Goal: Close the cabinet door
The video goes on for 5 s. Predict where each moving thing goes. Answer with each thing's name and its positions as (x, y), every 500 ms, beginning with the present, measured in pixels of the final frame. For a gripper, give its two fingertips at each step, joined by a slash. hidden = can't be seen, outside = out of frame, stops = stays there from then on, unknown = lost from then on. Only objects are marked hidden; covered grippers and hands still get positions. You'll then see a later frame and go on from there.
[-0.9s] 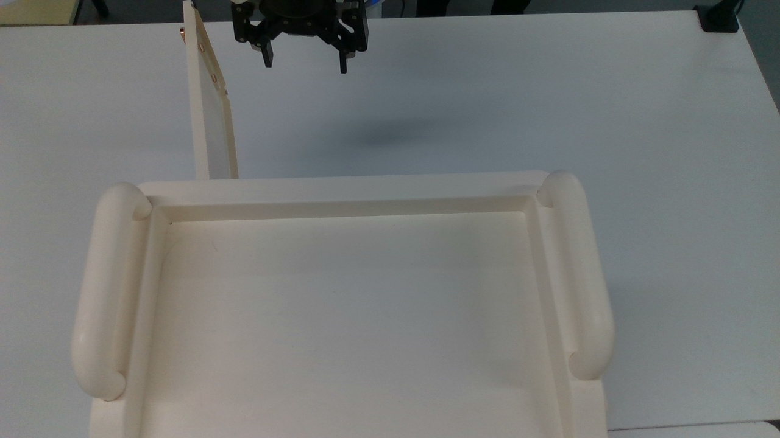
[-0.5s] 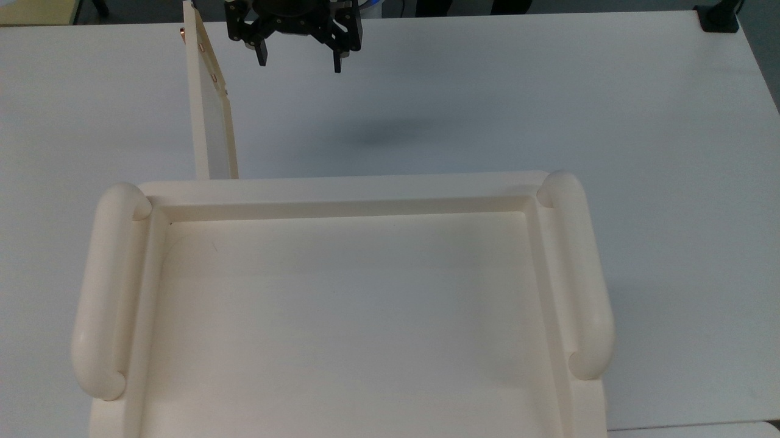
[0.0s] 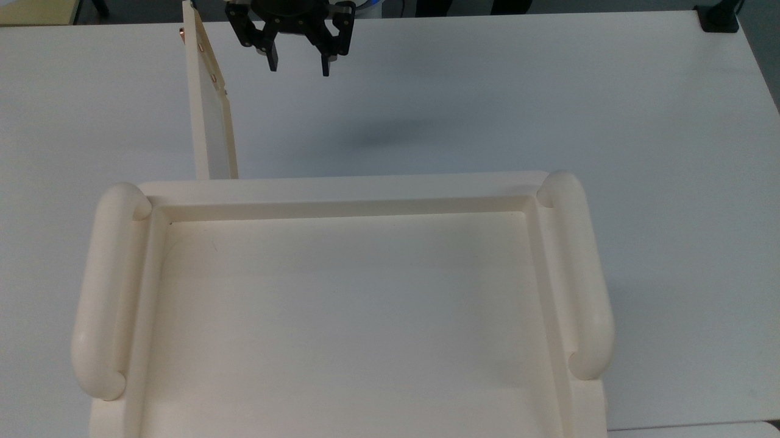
white cabinet door: (213, 119) (213, 119) (213, 119) (213, 119) (213, 119) (246, 123) (307, 158) (360, 212) hidden hidden hidden
gripper: (276, 68)/(326, 73) (298, 65)/(298, 65) (246, 5)/(247, 6) outside (122, 27)/(123, 28) (195, 66)/(196, 66) (278, 112)/(278, 112) (284, 173)/(284, 173) (293, 217)/(294, 217) (292, 223)/(293, 223) (302, 182)/(303, 182)

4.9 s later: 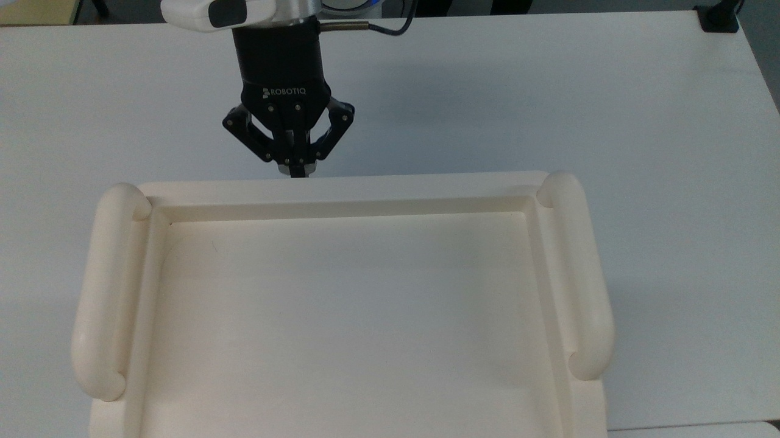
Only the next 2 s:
gripper: (301, 194)/(302, 194) (296, 96)/(297, 96) (308, 51)/(311, 51) (277, 37)/(328, 37) unknown

